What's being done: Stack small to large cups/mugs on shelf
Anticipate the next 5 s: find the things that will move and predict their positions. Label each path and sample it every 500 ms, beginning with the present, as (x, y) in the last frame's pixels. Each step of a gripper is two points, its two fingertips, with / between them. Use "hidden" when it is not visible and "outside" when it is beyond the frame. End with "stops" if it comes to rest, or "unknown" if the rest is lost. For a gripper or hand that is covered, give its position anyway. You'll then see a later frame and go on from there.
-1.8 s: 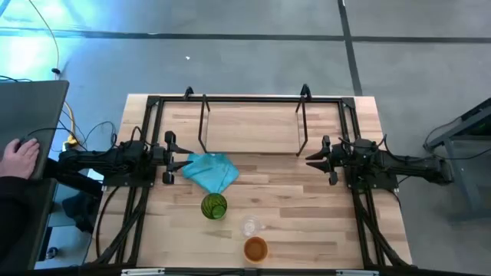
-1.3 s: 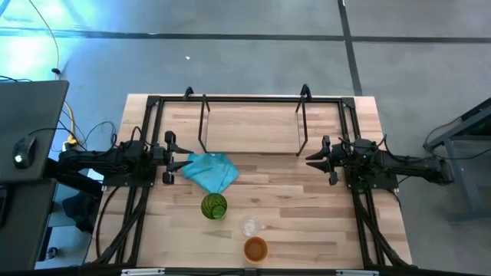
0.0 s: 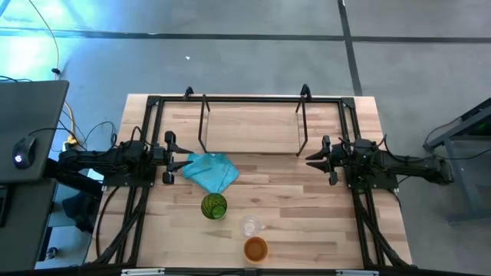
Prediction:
robot's left gripper: (194, 153)/(193, 161) (192, 156)/(191, 163) (185, 154)/(181, 159) (185, 151)/(181, 156) (191, 153)/(188, 157) (192, 162)/(189, 166) (193, 160)/(189, 163) (195, 162)/(192, 164) (195, 161)/(191, 164) (194, 167)/(190, 170) (195, 162)/(191, 165)
robot's right gripper: (306, 163)/(305, 159) (306, 163)/(305, 159) (307, 161)/(306, 158) (311, 155)/(309, 154) (308, 163)/(307, 161) (305, 166)/(303, 162) (294, 190)/(293, 185) (287, 218)/(285, 209) (273, 227)/(272, 217) (267, 229)/(266, 219) (269, 232)/(268, 222)

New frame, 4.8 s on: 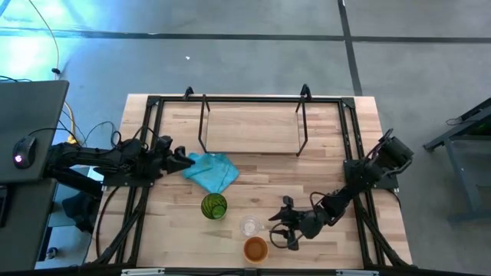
clear plastic mug: (251, 226) (251, 226) (251, 226) (251, 226) (251, 226) (251, 226) (249, 228) (248, 225) (249, 207) (254, 182) (260, 155)
robot's right gripper: (269, 232)/(268, 221) (266, 229)/(266, 219) (266, 231)/(265, 222) (265, 229)/(264, 221) (262, 233)/(261, 224) (261, 231)/(261, 226) (260, 230)/(260, 229) (259, 224)/(259, 224) (260, 209)/(260, 209) (264, 183)/(264, 183) (268, 155)/(268, 155)

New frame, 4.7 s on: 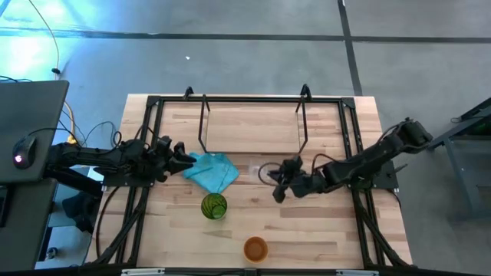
clear plastic mug: (257, 170) (261, 145) (263, 138) (264, 134) (253, 132) (241, 132) (242, 129) hidden hidden hidden hidden
robot's left gripper: (196, 161)/(193, 165) (197, 157)/(194, 161) (196, 152)/(193, 157) stops
robot's right gripper: (267, 172)/(267, 172) (269, 146)/(269, 146) (275, 136)/(275, 136) (273, 134)/(273, 134) (258, 137)/(258, 137) (242, 128)/(242, 128) (254, 130)/(254, 130) (263, 132)/(263, 132) (269, 135)/(269, 135) (275, 133)/(275, 133) (276, 129)/(276, 129)

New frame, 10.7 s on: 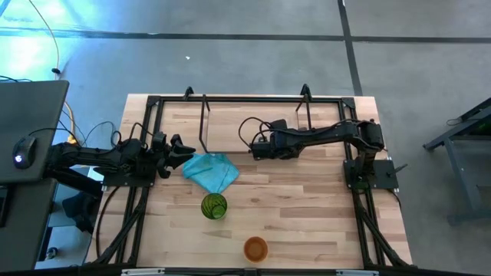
robot's left gripper: (195, 150)/(193, 156) (195, 150)/(193, 156) (195, 150)/(193, 155) (192, 167)/(188, 170) (176, 163)/(168, 166) (173, 170)/(165, 173) (171, 165)/(164, 172) (187, 170)/(182, 177) (189, 198)/(183, 205) (183, 199)/(177, 207) (179, 198)/(173, 205)
robot's right gripper: (280, 133)/(285, 132) (276, 132)/(283, 130) (263, 129)/(271, 125) (263, 168)/(269, 161) (266, 197)/(270, 188) (252, 211)/(254, 201) (258, 212)/(259, 202) (278, 202)/(282, 194) (269, 222)/(272, 213) (265, 239)/(267, 230) (257, 239)/(259, 230)

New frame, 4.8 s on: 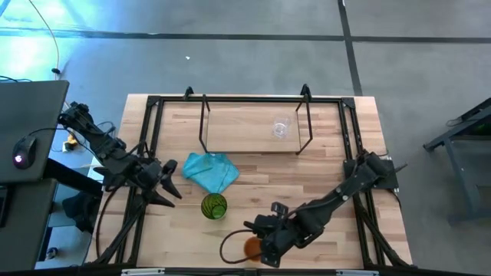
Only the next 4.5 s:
robot's left gripper: (181, 199)/(175, 206) (176, 195)/(169, 202) (174, 193)/(168, 201) (175, 193)/(169, 200) (175, 192)/(169, 199) stops
robot's right gripper: (260, 241)/(262, 232) (254, 240)/(256, 231) (258, 253)/(259, 244) (258, 262)/(259, 252) (257, 267)/(258, 257) (258, 268)/(258, 258) (256, 266)/(257, 256) (256, 266)/(257, 256) (256, 268)/(257, 258) (253, 268)/(253, 259)

